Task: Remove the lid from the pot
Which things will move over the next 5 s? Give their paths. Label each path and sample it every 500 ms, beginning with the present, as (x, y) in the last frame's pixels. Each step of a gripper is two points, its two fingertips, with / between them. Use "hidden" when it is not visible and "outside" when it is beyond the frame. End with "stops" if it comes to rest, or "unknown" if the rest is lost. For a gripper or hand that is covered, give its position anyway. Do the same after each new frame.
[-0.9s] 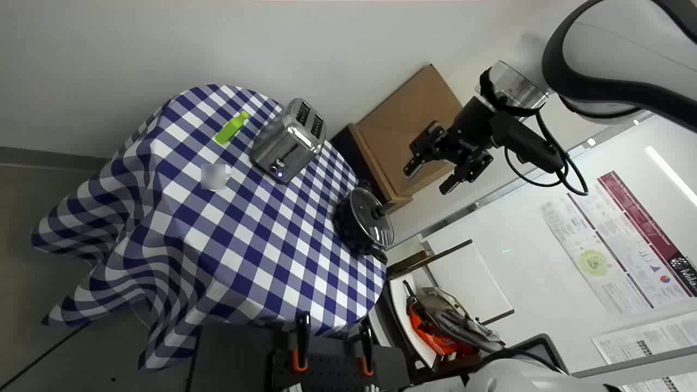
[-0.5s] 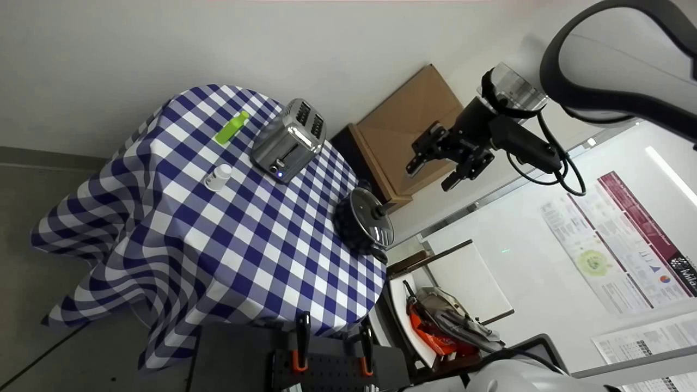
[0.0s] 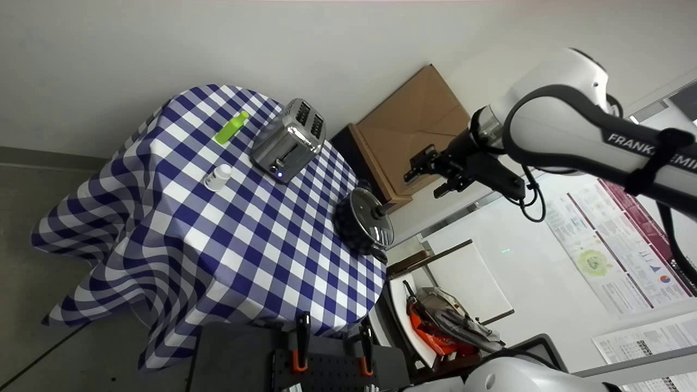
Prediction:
gripper: (434, 194)/(407, 182) (420, 218)/(397, 203) (407, 214)/(388, 199) (396, 198)/(381, 184) (396, 210)/(381, 196) (397, 227)/(380, 214) (395, 226)/(378, 213) (397, 223)/(379, 209) (398, 223)/(379, 209) (396, 222)/(378, 208) (390, 220)/(376, 210)

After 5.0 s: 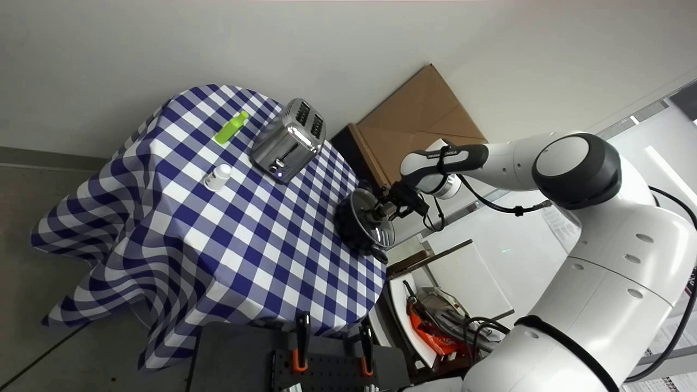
glass lid with black knob: (372, 217) (374, 218) (372, 216) (364, 210) (344, 209) (317, 225) (312, 235) (308, 245) (306, 249) stops
gripper: (390, 220)/(376, 210) (387, 218)/(377, 210) (388, 216)/(378, 209) (388, 206)/(377, 201) (357, 203)/(344, 199) (333, 218)/(320, 217) (330, 230)/(316, 231) (323, 234)/(309, 237) (330, 246)/(313, 248) (331, 239)/(304, 236) (354, 226)/(329, 211)

